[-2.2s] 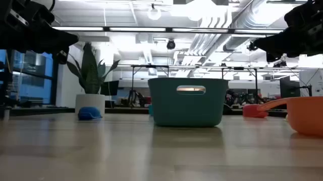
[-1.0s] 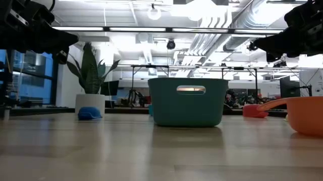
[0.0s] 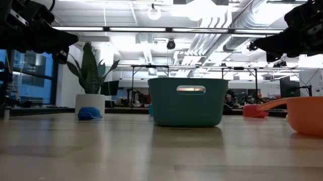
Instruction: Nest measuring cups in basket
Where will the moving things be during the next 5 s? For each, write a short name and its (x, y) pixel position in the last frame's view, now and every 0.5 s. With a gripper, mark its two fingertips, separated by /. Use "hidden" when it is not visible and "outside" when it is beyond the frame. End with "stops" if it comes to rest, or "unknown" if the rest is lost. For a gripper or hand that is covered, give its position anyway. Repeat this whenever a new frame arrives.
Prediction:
purple measuring cup: hidden hidden hidden hidden hidden hidden hidden hidden (80, 35) (120, 76) (123, 92)
robot's left gripper: (78, 40)/(78, 40) (89, 19)/(89, 17) (126, 26)/(126, 14) (137, 11)/outside outside outside outside outside (115, 39)/(115, 39) (123, 87)/(123, 87) (127, 94)/(127, 94)

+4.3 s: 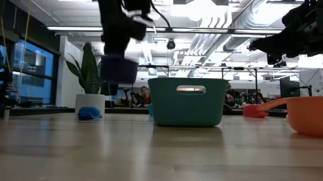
purple measuring cup: (119, 70) (122, 86) (125, 102) (127, 108) stops
robot's left gripper: (120, 72)/(120, 72) (127, 93)/(127, 93) (128, 94)/(128, 93) (129, 94)/(130, 93) (133, 44)/(135, 38) outside outside outside outside outside outside
robot's right gripper: (252, 45)/(252, 45) (252, 45)/(252, 45) (253, 45)/(253, 45) (253, 45)/(252, 45) (252, 45)/(252, 45) outside (228, 2)/(229, 7) (252, 67)/(266, 70) (253, 102)/(269, 108) (250, 106)/(263, 113) (255, 109)/(267, 115)

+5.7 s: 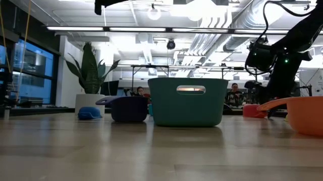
red measuring cup: (254, 111) (239, 98) (223, 82) (205, 58) (194, 45) (208, 74) (223, 103) (227, 106) (234, 109) (238, 111) (237, 111)
robot's right gripper: (263, 115)/(267, 117) (259, 114)/(259, 114) (226, 74)/(226, 74) (216, 28)/(216, 28) (210, 26)/(210, 26) (224, 65)/(224, 65) (239, 90)/(239, 90) (243, 96)/(242, 94) (244, 97)/(244, 96) (251, 79)/(251, 79) (266, 75)/(266, 75)

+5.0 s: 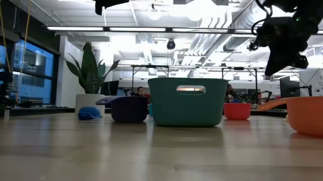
orange measuring cup: (306, 114) (306, 114) (306, 114) (306, 114) (306, 114) (306, 114) (300, 108) (267, 75) (233, 42) (199, 22) (161, 50)
robot's left gripper: (129, 0)/outside (129, 0)/outside (129, 1)/outside (129, 1)/outside (129, 1)/outside (129, 1)/outside (129, 1)/outside (129, 1)/outside outside outside outside
robot's right gripper: (266, 75)/(266, 75) (266, 72)/(266, 72) (262, 71)/(264, 73) (315, 29)/(321, 47) outside outside (312, 101)/outside (321, 117)/outside (288, 82)/(288, 82) (185, 29)/(185, 29) (130, 50)/(130, 50)

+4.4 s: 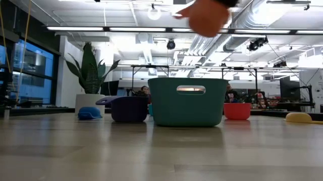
purple measuring cup: (127, 108) (127, 108) (127, 108) (135, 108) (131, 109) stops
red measuring cup: (237, 111) (237, 111) (237, 111) (237, 111) (237, 111) (237, 111) (237, 111) (237, 111) (237, 111) (237, 111) (233, 88)
orange measuring cup: (207, 16) (168, 45) (130, 73) (135, 90) (132, 90) (131, 95) (130, 100) (129, 106) stops
green plastic basket: (188, 102) (188, 102) (188, 102) (203, 102) stops
robot's right gripper: (202, 28)/(202, 28) (136, 45)/(136, 45) (121, 68)/(121, 68) (124, 86)/(124, 86) (121, 84)/(121, 84) (122, 82)/(115, 77) (151, 59)/(147, 59) (224, 69)/(221, 74) (242, 89)/(239, 90) (244, 114)/(240, 113) (241, 97)/(240, 97)

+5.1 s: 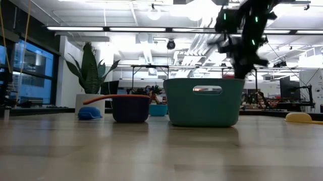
red measuring cup: (232, 84) (186, 83) (141, 81) (125, 82) (127, 84) (129, 94) (130, 101) stops
robot's right gripper: (234, 86)/(234, 85) (167, 48)/(167, 48) (134, 74)/(134, 74) (143, 92)/(143, 92) (143, 92)/(142, 92) (143, 92)/(140, 91) (141, 70)/(135, 72) (197, 56)/(191, 62) (207, 47)/(207, 53) (202, 35)/(204, 43) (166, 62)/(172, 66)

